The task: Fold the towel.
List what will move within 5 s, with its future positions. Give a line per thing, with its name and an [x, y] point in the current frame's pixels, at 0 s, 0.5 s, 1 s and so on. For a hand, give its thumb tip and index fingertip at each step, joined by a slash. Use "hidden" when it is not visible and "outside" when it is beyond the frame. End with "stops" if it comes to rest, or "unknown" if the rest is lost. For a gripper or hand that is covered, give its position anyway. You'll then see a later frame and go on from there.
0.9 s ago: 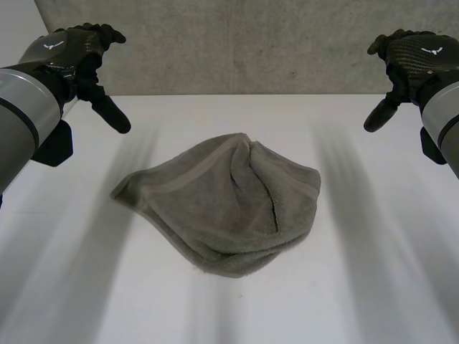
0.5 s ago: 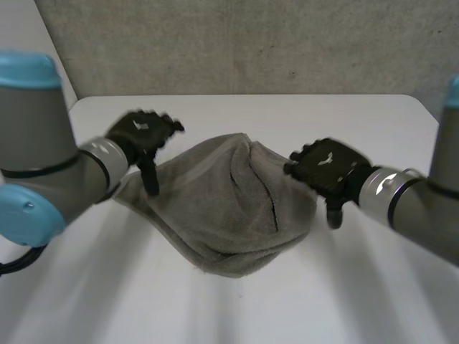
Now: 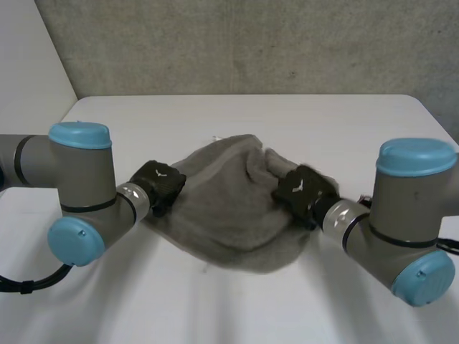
gray towel: [233, 203] [245, 217] [258, 231] [259, 233] [258, 233] [258, 231] [259, 229] [257, 227] [252, 227] [258, 223] [239, 69]
left robot hand: [161, 213]/[181, 192] [167, 216]/[184, 199] [174, 219]/[188, 206] [162, 223]/[178, 196] [146, 228]/[166, 182] [140, 231]/[161, 176] [148, 225]/[165, 182] [149, 215]/[160, 193] [153, 216]/[163, 195] [163, 207]/[173, 188] outside
right robot hand: [305, 224]/[278, 199] [310, 213]/[281, 180] [315, 203]/[285, 161] [313, 229]/[284, 182] [308, 264]/[281, 213] [304, 277]/[280, 229] [299, 264]/[279, 226] [298, 259]/[282, 226] [317, 233]/[303, 205] [365, 206]/[350, 184] outside

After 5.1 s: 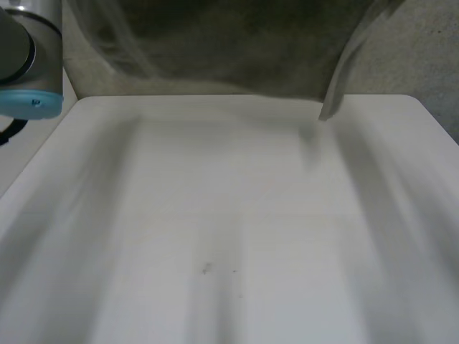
gray towel: [233, 30] [229, 151] [229, 176] [229, 176] [229, 176] [228, 175] [233, 156] [229, 104] [217, 39] [227, 141] [235, 183]
left robot hand: outside [108, 223]/[115, 209] [96, 209]/[104, 196] [94, 209]/[102, 195] [95, 212]/[103, 199] [112, 211]/[122, 197] [63, 167]/[77, 146] outside outside [96, 167]/[107, 155] [78, 216]/[90, 201]
right robot hand: outside [354, 229]/[333, 207] [358, 230]/[342, 208] [356, 233]/[342, 211] [352, 236]/[340, 216] [366, 217]/[356, 196] [415, 150]/[400, 126] outside outside [365, 165]/[346, 150] [403, 208]/[379, 190]

